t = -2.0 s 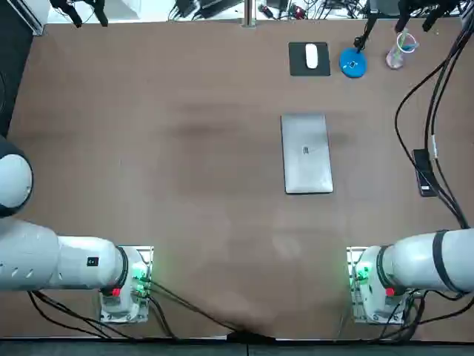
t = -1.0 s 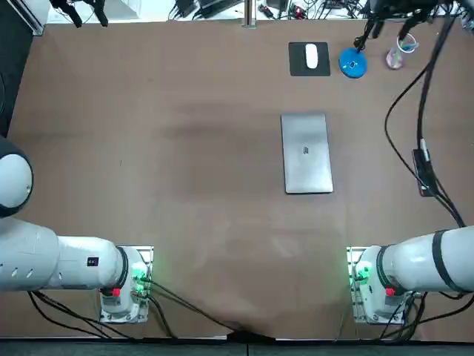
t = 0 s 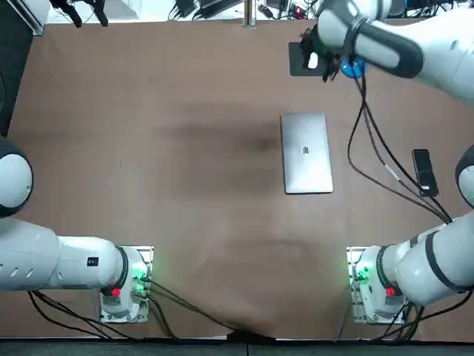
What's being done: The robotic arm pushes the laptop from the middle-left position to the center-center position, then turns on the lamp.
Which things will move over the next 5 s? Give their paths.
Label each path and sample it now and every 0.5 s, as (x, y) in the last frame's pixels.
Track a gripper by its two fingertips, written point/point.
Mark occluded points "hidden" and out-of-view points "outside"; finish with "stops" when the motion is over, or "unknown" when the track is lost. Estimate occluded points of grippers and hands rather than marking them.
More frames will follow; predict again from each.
silver laptop: (307, 154) (307, 154) (307, 154) (307, 154) (307, 154) (307, 154) (310, 154) (312, 154) (316, 153) (325, 153) (335, 152)
right gripper: (304, 68)/(325, 82) (294, 89)/(308, 99) (284, 111)/(292, 116) (278, 129)/(281, 131) (280, 141)/(283, 143) (282, 153)/(285, 154) (286, 153)/(289, 155) (289, 153)/(292, 155) (293, 153)/(296, 155) (301, 152)/(304, 154) (311, 154)/(314, 156)

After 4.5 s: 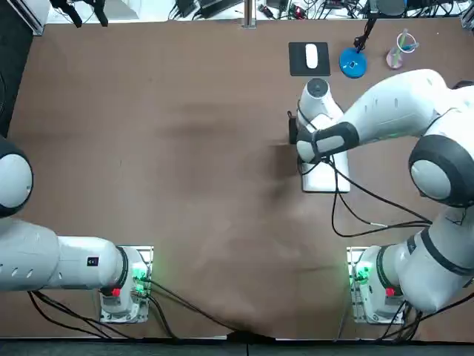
silver laptop: (325, 153) (335, 152) (344, 152) (349, 151) (352, 151) stops
right gripper: (301, 152)/(304, 154) (311, 154)/(314, 156) (320, 157)/(323, 158) (325, 150)/(328, 152) (328, 140)/(331, 142) (332, 122)/(335, 124) (336, 88)/(339, 88) (341, 79)/(344, 79) (344, 74)/(347, 74) (347, 69)/(350, 69) (350, 64)/(353, 65)

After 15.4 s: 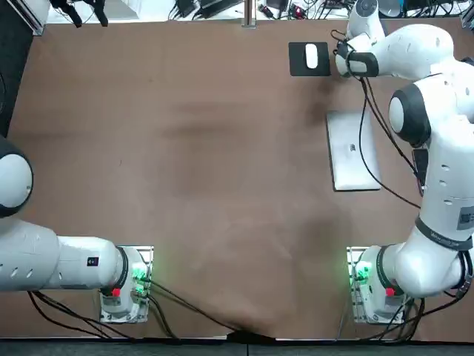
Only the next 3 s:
right gripper: (349, 66)/(352, 67) (348, 65)/(351, 66) (346, 63)/(349, 64) (347, 56)/(352, 58) (352, 45)/(364, 47) (365, 36)/(382, 38) (377, 27)/(400, 28)

